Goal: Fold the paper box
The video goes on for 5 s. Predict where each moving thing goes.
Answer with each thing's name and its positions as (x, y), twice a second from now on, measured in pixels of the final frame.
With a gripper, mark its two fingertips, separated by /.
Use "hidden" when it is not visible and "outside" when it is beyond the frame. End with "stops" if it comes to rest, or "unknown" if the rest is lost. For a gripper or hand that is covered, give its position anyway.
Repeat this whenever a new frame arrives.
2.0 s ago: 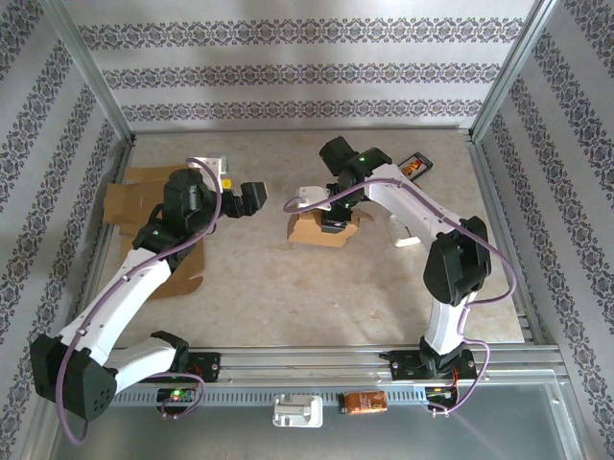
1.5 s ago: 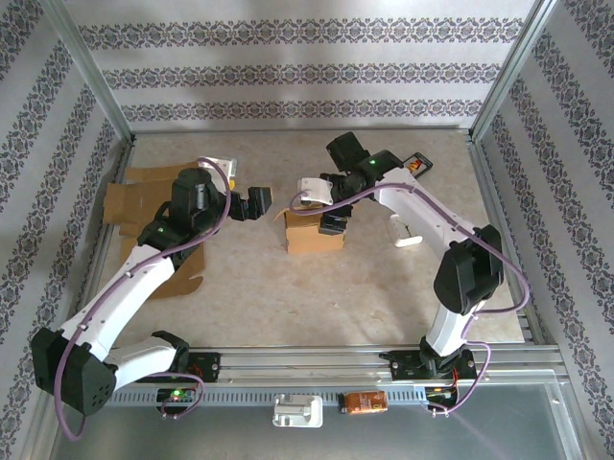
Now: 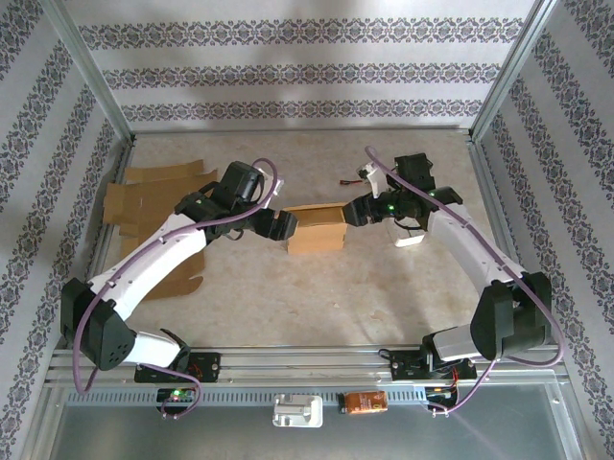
robot's left gripper: (267, 214)/(292, 225) (272, 221)/(288, 227) (274, 221)/(281, 224) (279, 221)/(279, 221) (285, 218)/(285, 218) (286, 218)/(286, 218) (285, 219)/(285, 219) (285, 219)/(285, 219) (285, 223)/(285, 223) (286, 221)/(286, 221) (288, 218)/(288, 218)
robot's right gripper: (342, 212)/(356, 205) (345, 209)/(354, 205) (347, 209)/(352, 207) (345, 210)/(347, 209) (346, 206)/(347, 206) (345, 205)/(347, 205) (343, 207)/(346, 207) (346, 209)/(348, 209) stops

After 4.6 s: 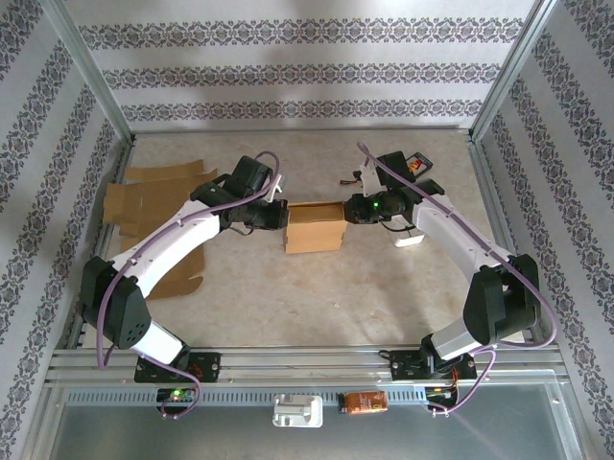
robot's left gripper: (286, 221)/(286, 221) (288, 216)/(288, 216) (282, 219)/(282, 219) (285, 219)/(285, 219) (287, 216)/(287, 216) (282, 221)/(282, 221) (281, 221)/(284, 220) (275, 217)/(283, 214) (275, 200)/(284, 196) (282, 205)/(286, 203) (285, 214)/(285, 214)
robot's right gripper: (345, 215)/(348, 216) (346, 214)/(348, 214) (345, 216)/(348, 216) (345, 216)/(348, 216) (346, 216)/(348, 216) (344, 218)/(347, 218) (342, 218)/(349, 217) (342, 209)/(354, 210) (346, 193)/(356, 197) (341, 203)/(346, 205) (341, 210)/(345, 212)

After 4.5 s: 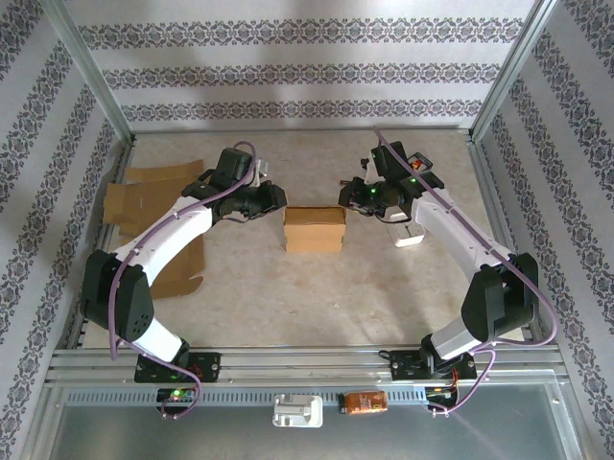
folded brown cardboard box: (315, 229) (315, 230) (315, 231) (315, 232) (324, 264) (326, 278) (324, 238) (314, 171) stops
robot's left gripper: (282, 205)/(286, 203) (285, 214)/(285, 214) (277, 211)/(288, 207) (282, 232)/(291, 228) (284, 272)/(298, 270) (286, 278)/(308, 276) (293, 241)/(303, 237) (289, 167)/(302, 163) (213, 169)/(243, 161) (177, 231)/(205, 219) (170, 241)/(198, 229)
robot's right gripper: (341, 203)/(346, 205) (341, 211)/(345, 212) (345, 199)/(358, 204) (339, 215)/(349, 217) (359, 274)/(373, 276) (353, 278)/(374, 284) (334, 236)/(343, 240) (327, 163)/(340, 170) (255, 151)/(283, 152) (212, 193)/(236, 195) (209, 195)/(218, 197)

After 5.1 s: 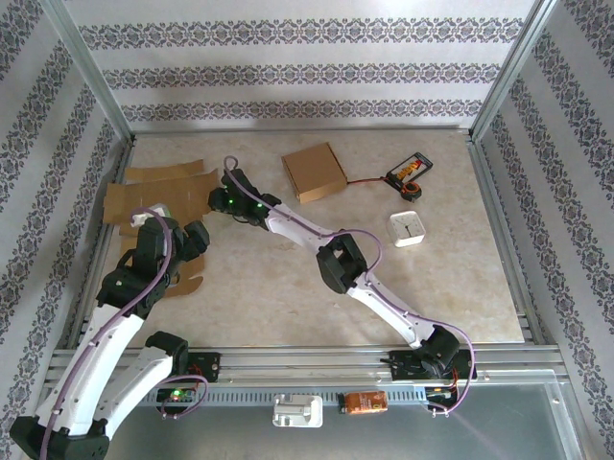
die-cut cardboard box blank: (161, 227) (222, 227) (282, 227) (293, 223) (293, 224) (316, 225) (316, 231) (313, 233) (315, 255) (318, 267) (318, 264)
robot's left gripper: (169, 241)/(198, 229) (166, 230)/(194, 217) (212, 212)/(234, 203) (225, 210)/(243, 203) (245, 206)/(245, 206) (269, 187)/(269, 187) (273, 191)/(273, 191) (268, 182)/(276, 192) (254, 193)/(265, 188) (286, 220)/(295, 206) (276, 199)/(288, 191)
robot's right gripper: (212, 198)/(215, 199) (250, 190)/(250, 190) (325, 187)/(325, 187) (337, 186)/(337, 186) (335, 187)/(339, 187) (343, 181)/(370, 152) (337, 189)/(345, 165) (338, 179)/(338, 179) (327, 206)/(327, 205) (324, 216)/(325, 214) (326, 207)/(326, 205)

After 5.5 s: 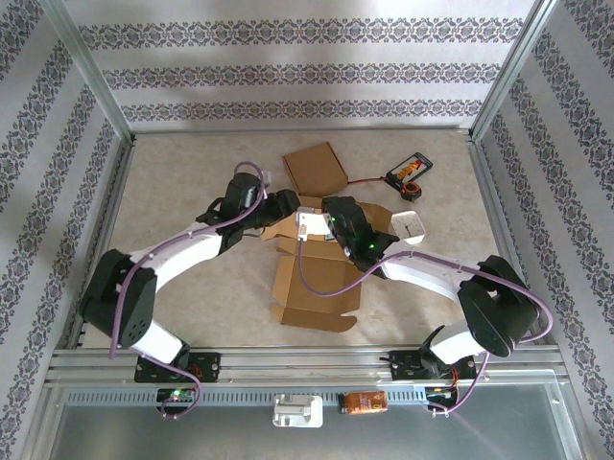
robot's left gripper: (288, 207)/(299, 201) (301, 205)/(307, 200) (301, 210)/(305, 207) (307, 212)/(313, 211) (305, 211)/(313, 210) (306, 211)/(313, 211) (306, 211)/(313, 211) (307, 211)/(314, 212) (304, 210)/(316, 210) (265, 216)/(282, 219) (277, 246)/(295, 249)
robot's right gripper: (325, 203)/(325, 201) (323, 209)/(324, 199) (346, 185)/(371, 173) (353, 204)/(371, 211) (351, 204)/(366, 213) (350, 213)/(372, 219) (334, 223)/(350, 195) (328, 228)/(334, 209) (330, 229)/(333, 218) (332, 225)/(334, 213) (333, 218)/(336, 206)

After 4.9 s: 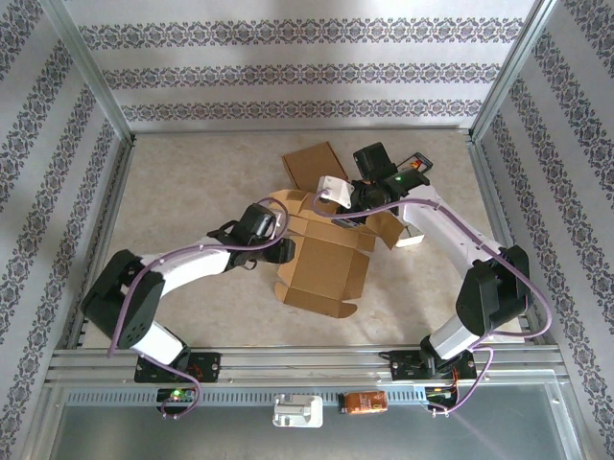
die-cut cardboard box blank: (326, 248) (325, 249) (325, 248) (322, 247) (329, 251) (322, 244) (322, 244) (321, 244) (319, 239) (317, 235) (316, 234)
robot's left gripper: (274, 247)/(291, 250) (286, 238)/(307, 242) (290, 230)/(305, 234) (297, 227)/(308, 232) (305, 238)/(315, 244) (323, 238)/(332, 245) (258, 182)/(279, 190) (265, 192)/(279, 199) (284, 199)/(285, 199) (295, 197)/(295, 198) (297, 188)/(299, 189)
robot's right gripper: (333, 218)/(336, 206) (331, 218)/(335, 207) (331, 217)/(334, 207) (331, 217)/(336, 207) (333, 216)/(337, 206) (332, 213)/(337, 203) (331, 213)/(336, 203) (331, 213)/(335, 204) (331, 209)/(337, 200) (332, 199)/(340, 193) (333, 196)/(340, 190)

